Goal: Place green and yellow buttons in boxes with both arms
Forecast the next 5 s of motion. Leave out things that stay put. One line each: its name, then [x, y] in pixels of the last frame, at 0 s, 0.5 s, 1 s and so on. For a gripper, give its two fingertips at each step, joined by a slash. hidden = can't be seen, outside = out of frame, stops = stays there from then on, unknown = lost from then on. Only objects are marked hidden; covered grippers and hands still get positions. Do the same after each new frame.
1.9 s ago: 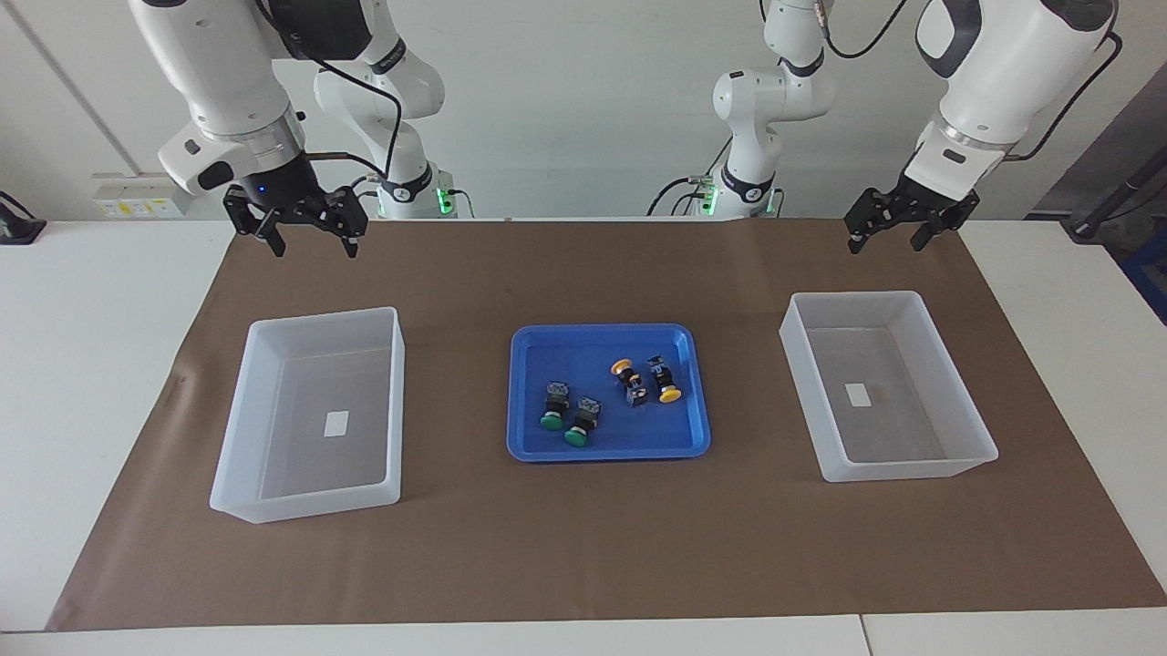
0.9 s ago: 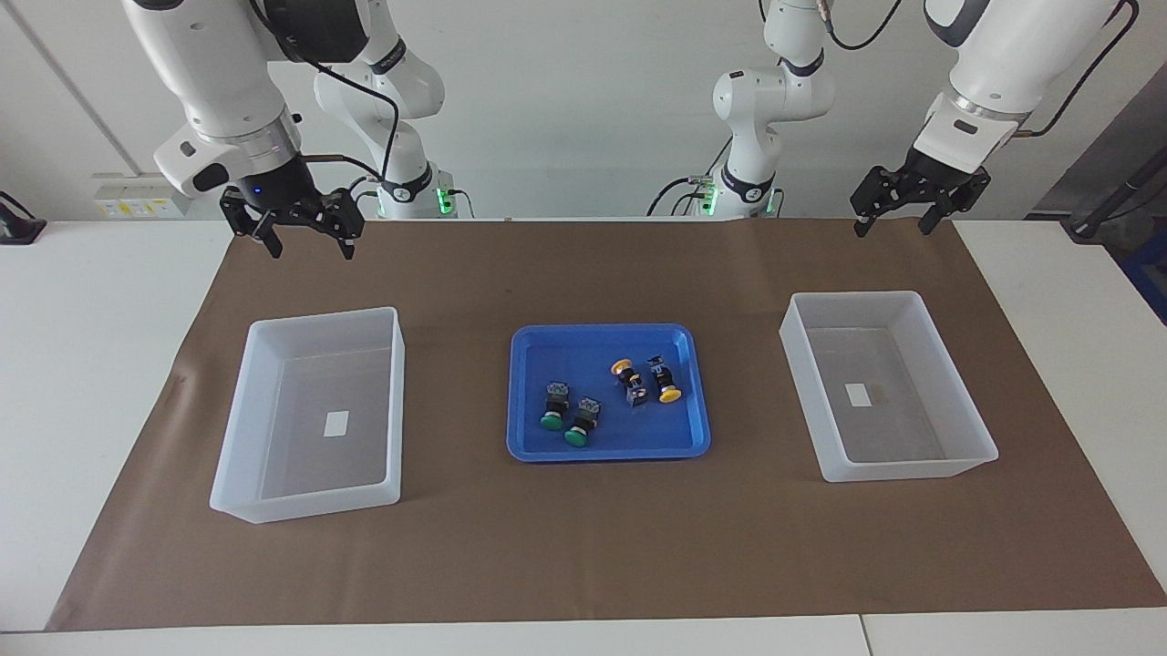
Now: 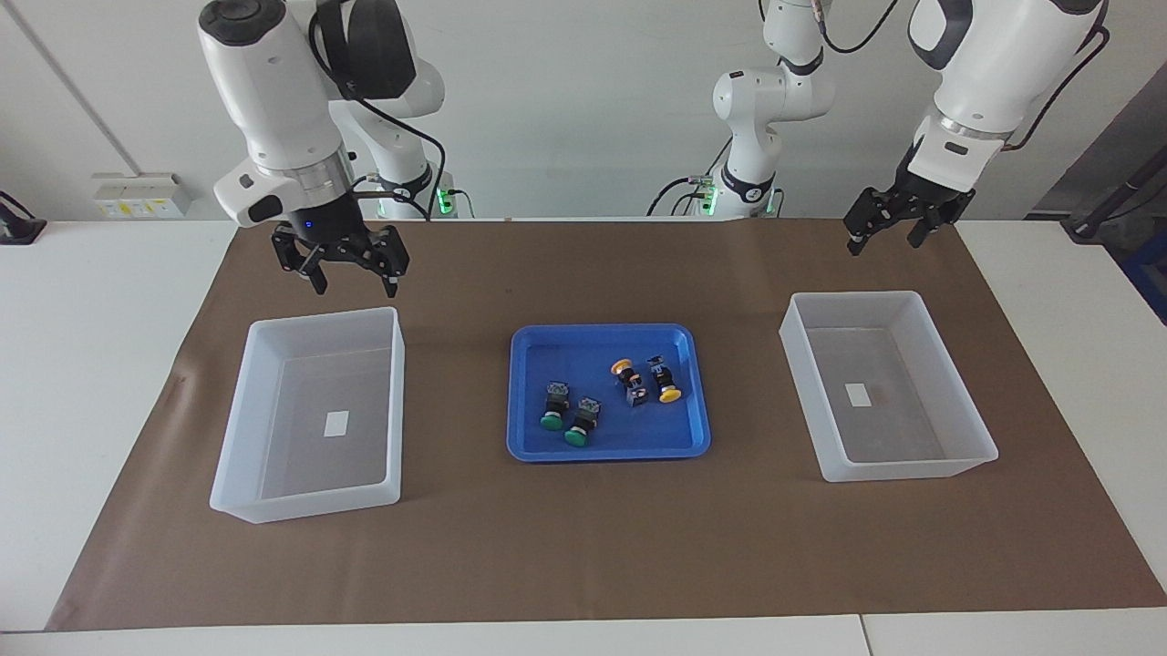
green button: [554, 406] [554, 406] [554, 406] [554, 406] [554, 406] [554, 406] [554, 406] [552, 403] [492, 396] [401, 399] [317, 411]
robot's left gripper: [858, 250]/[913, 242] [852, 249]/[909, 245] [849, 241]/[909, 243] [855, 231]/[916, 234] [856, 237]/[917, 240] [855, 238]/[916, 240] [855, 238]/[916, 241] [855, 238]/[916, 241] [855, 240]/[916, 242] [792, 286]/[843, 274] [713, 365]/[752, 345]
robot's right gripper: [322, 288]/[387, 292] [439, 353]/[496, 361] [487, 355]/[542, 362] [500, 380]/[553, 388] [517, 399]/[564, 405] [528, 403]/[571, 408] [532, 404]/[572, 408] [546, 405]/[567, 406] [510, 401]/[533, 405] [388, 393]/[415, 396] [310, 408]/[337, 405]

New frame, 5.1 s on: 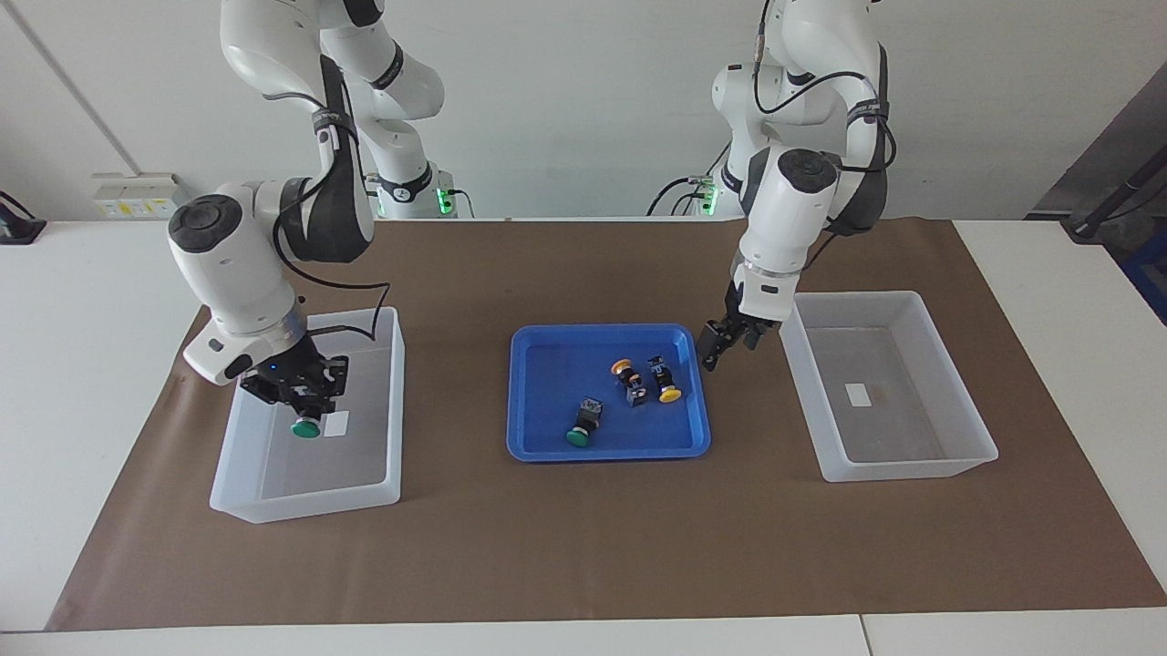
green button: [308, 414] [293, 439] [290, 460] [294, 470] stops
yellow button: [664, 381] [664, 381] [664, 381] [664, 381] [664, 381] [664, 380] [679, 369] [746, 346] [870, 346] [891, 366] [861, 378]
robot's left gripper: [710, 368]/[748, 349] [655, 384]/[693, 364] [649, 385]/[687, 365] [649, 387]/[685, 368] [653, 390]/[680, 376] [651, 392]/[678, 378] [657, 389]/[671, 382] [731, 354]/[746, 345] [869, 352]/[884, 345] [879, 377]/[894, 372] [851, 387]/[867, 383]
robot's right gripper: [302, 411]/[329, 407] [282, 439]/[308, 434] [283, 458]/[309, 453] [285, 472]/[311, 467] [288, 473]/[315, 466] [270, 472]/[318, 461] [281, 427]/[344, 421] [381, 398]/[439, 404] [499, 398]/[550, 411] [541, 415]/[591, 430] [549, 418]/[598, 432]

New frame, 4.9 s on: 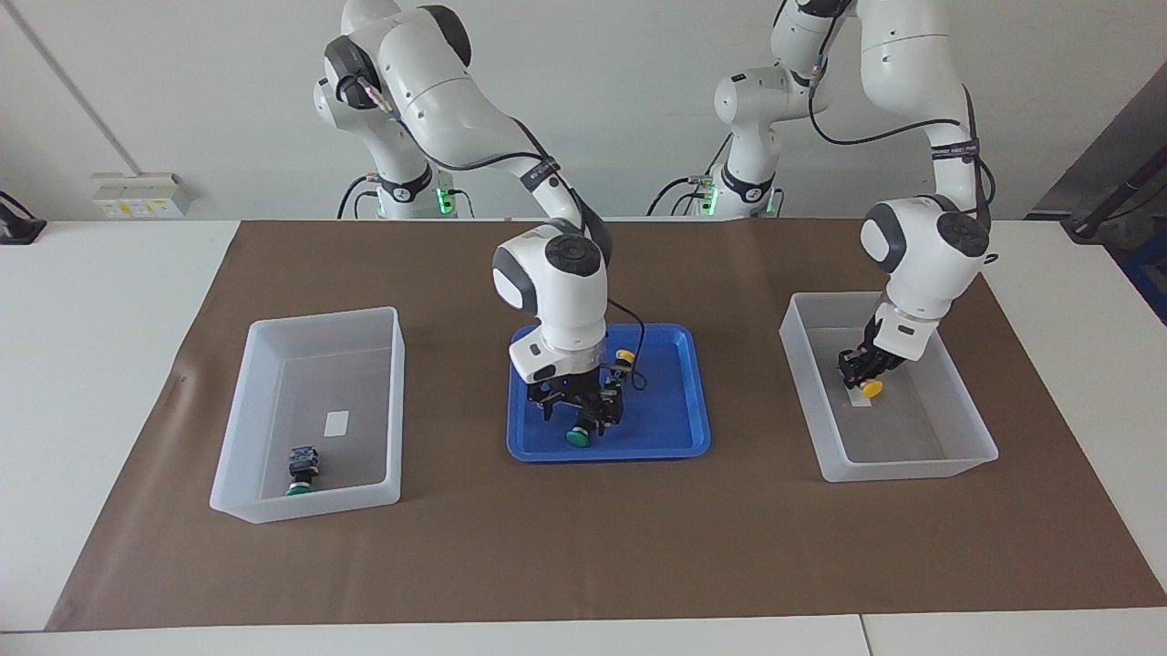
green button: [583, 423] [583, 423] [571, 415] [455, 414] [352, 416] [333, 442] [329, 460] [336, 466] stops
yellow button: [620, 372] [620, 372] [620, 372] [620, 372] [620, 372] [620, 372] [620, 372] [623, 372] [658, 371] [796, 363] [847, 358]
robot's left gripper: [853, 387]/[867, 384] [856, 383]/[899, 373] [870, 352]/[920, 344] [771, 353]/[826, 350] [663, 367]/[715, 365] [606, 392]/[656, 391] [592, 382]/[640, 383] [608, 384]/[627, 384] [640, 383]/[659, 381] [787, 368]/[806, 362] [872, 367]/[889, 363]
robot's right gripper: [549, 419]/[598, 433] [559, 417]/[600, 428] [563, 415]/[584, 421] [429, 400]/[455, 405] [342, 410]/[370, 408] [321, 443]/[348, 436] [321, 460]/[346, 453] [322, 467]/[355, 458] [296, 461]/[356, 451] [279, 389]/[344, 388] [247, 302]/[318, 305]

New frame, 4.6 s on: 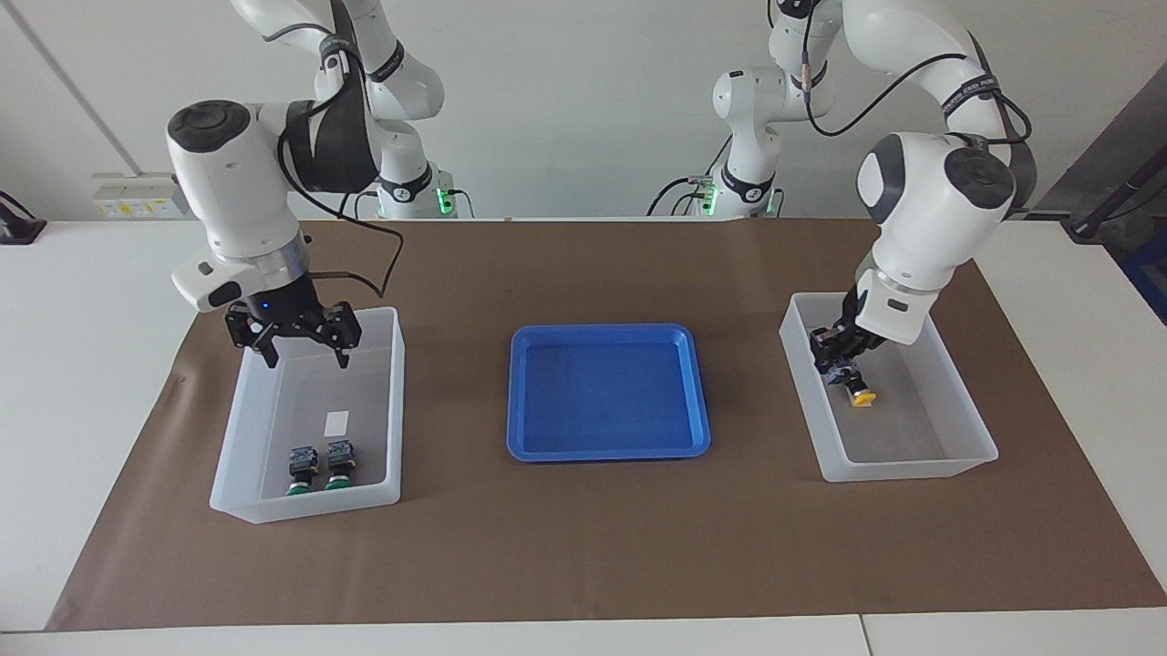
yellow button: [835, 361] [852, 356] [868, 352] stops
robot's left gripper: [826, 369]/[844, 364] [875, 363]/[892, 360] [860, 358]/[877, 357] [860, 361]/[897, 359] [879, 337]/[935, 339] [845, 288]/[903, 287] [814, 264]/[873, 263] [857, 235]/[918, 234] stops
robot's right gripper: [274, 360]/[340, 360] [246, 293]/[317, 296] [284, 276]/[353, 277] [290, 262]/[358, 262] [286, 259]/[354, 260] stops

